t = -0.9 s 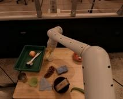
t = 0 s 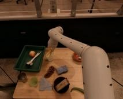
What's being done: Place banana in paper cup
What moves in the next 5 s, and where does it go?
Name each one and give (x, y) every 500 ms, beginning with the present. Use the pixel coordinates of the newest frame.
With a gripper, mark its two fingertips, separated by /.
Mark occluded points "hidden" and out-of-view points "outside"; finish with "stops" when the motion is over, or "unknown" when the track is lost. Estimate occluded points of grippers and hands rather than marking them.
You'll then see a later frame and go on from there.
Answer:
robot's right gripper: (52, 52)/(49, 51) (52, 52)/(49, 51) (53, 52)/(50, 51) (56, 53)/(47, 49) (57, 54)/(46, 49) stops

